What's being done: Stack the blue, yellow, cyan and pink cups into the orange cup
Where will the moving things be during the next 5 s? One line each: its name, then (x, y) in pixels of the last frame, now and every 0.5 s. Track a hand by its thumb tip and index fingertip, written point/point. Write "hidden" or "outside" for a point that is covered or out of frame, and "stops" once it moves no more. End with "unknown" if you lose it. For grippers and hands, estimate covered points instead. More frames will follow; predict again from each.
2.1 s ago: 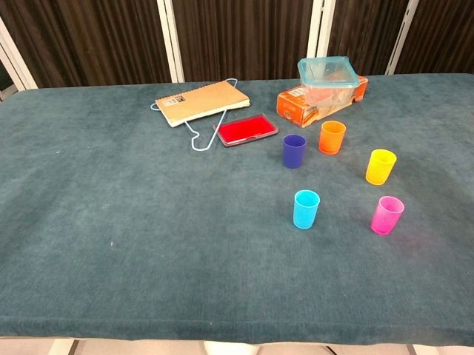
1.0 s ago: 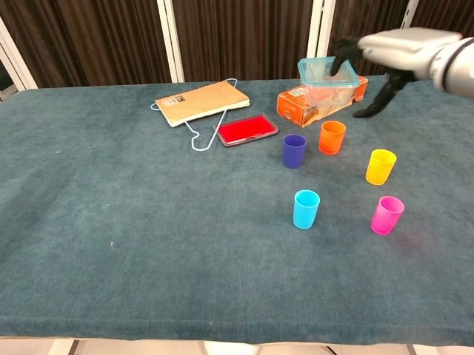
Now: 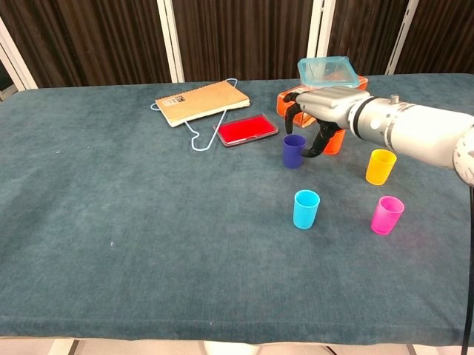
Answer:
dark blue cup: (294, 151) (299, 142) (341, 96) (338, 118) (332, 137) stops
yellow cup: (380, 166) (380, 166) (380, 166) (380, 166) (380, 166) (380, 166) (380, 166) (381, 167) (362, 109) (342, 106) (337, 124)
robot hand: (303, 153)/(289, 132) (305, 143)/(295, 125) (348, 98)/(338, 78) (346, 118)/(332, 93) (358, 136)/(329, 89) (410, 175)/(371, 134) (406, 168)/(381, 142) (390, 172)/(376, 153) (370, 115)/(361, 91) (346, 111)/(340, 91) (333, 127)/(318, 97)

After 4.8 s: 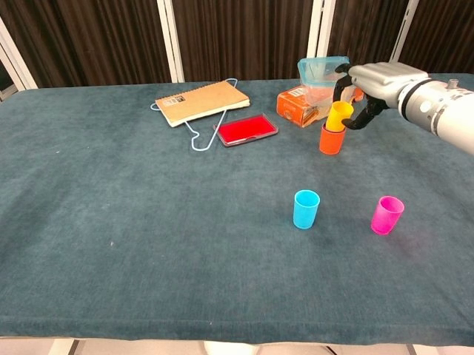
yellow cup: (339, 117) (333, 135) stops
cyan cup: (305, 209) (305, 209) (305, 209) (306, 210) (311, 153) (337, 107) (336, 119) (333, 135) stops
robot hand: (344, 121)/(336, 102) (318, 135)/(291, 90) (321, 201)/(288, 173) (317, 209)/(295, 191) (320, 155)/(303, 139) (342, 110)/(332, 92) (345, 113)/(333, 93) (340, 118)/(321, 76) (387, 220)/(341, 183) (402, 212)/(372, 190) (402, 218)/(376, 201)

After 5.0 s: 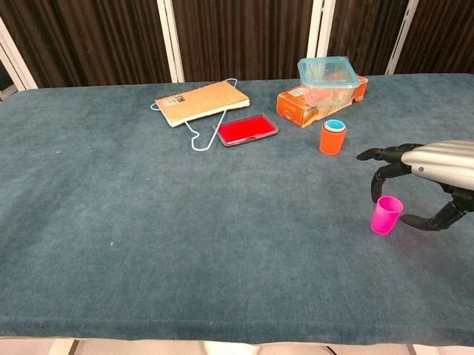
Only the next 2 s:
pink cup: (387, 215) (389, 215) (361, 111) (342, 99) (342, 113)
robot hand: (402, 218)/(376, 201) (401, 218)/(381, 203) (371, 114)/(358, 97) (347, 102)/(341, 87) (347, 116)/(340, 101)

